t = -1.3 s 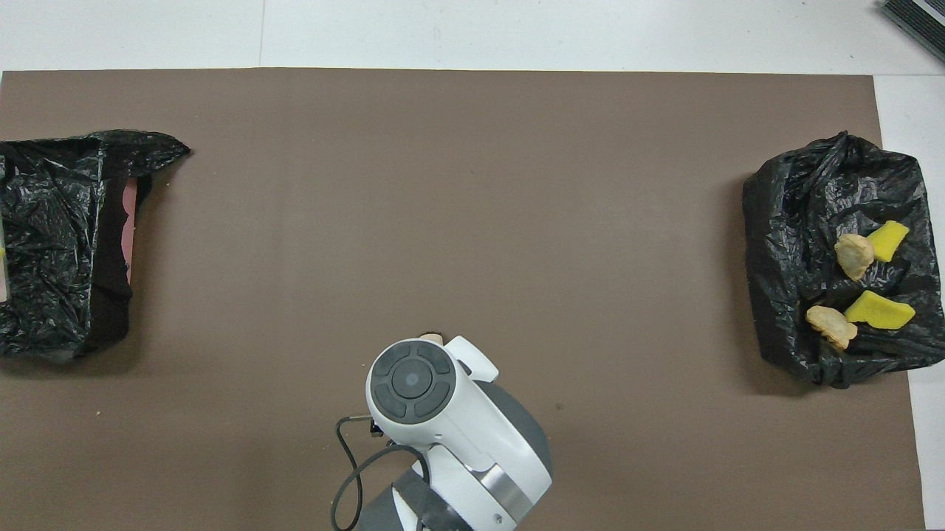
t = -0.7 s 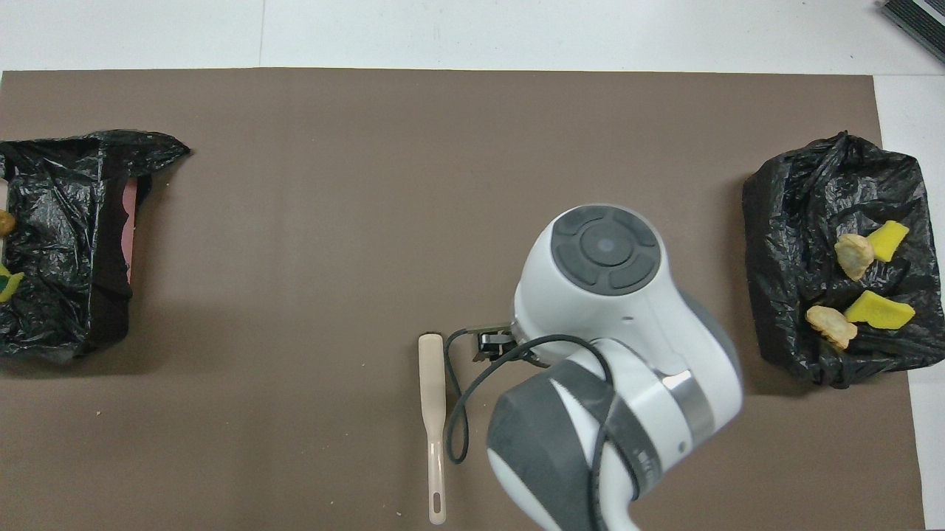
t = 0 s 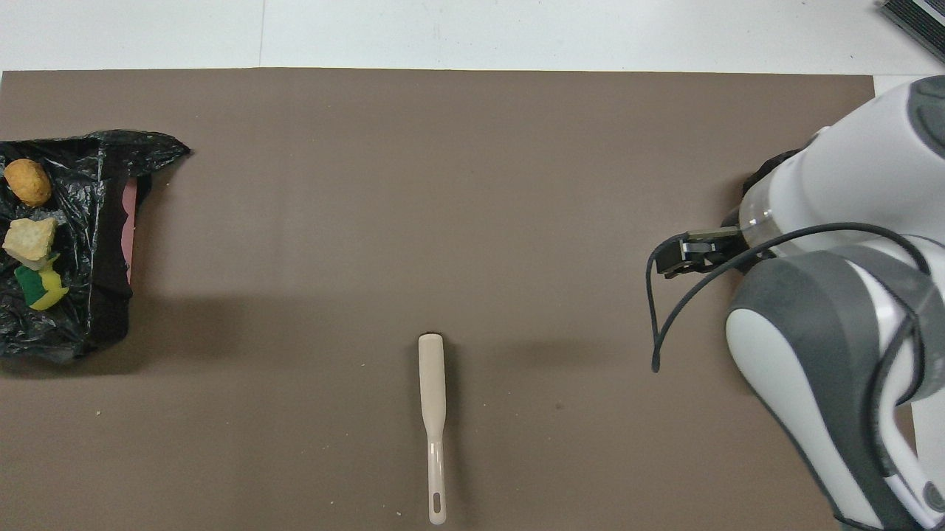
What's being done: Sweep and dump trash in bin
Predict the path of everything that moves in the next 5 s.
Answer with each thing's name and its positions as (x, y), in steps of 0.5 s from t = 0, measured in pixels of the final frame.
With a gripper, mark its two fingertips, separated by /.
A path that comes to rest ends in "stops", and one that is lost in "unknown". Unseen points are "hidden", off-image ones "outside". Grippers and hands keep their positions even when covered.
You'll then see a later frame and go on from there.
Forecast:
beige dustpan: hidden hidden (136, 192) (278, 167) (362, 166) (421, 177) stops
robot's left gripper: outside outside (27, 247)/(12, 226) (214, 246)/(193, 234) (386, 240)/(367, 238) (420, 243)/(401, 242) (427, 242)/(406, 241) (403, 230)/(346, 228) (277, 229)/(209, 218) (159, 242)/(78, 225) (107, 243)/(18, 227)
robot's right gripper: (742, 266)/(670, 269) (878, 251)/(801, 255) (909, 259)/(829, 256) (899, 259)/(820, 258) (893, 258)/(814, 259) (893, 258)/(814, 259) (898, 258)/(819, 258) (916, 270)/(835, 269) stops

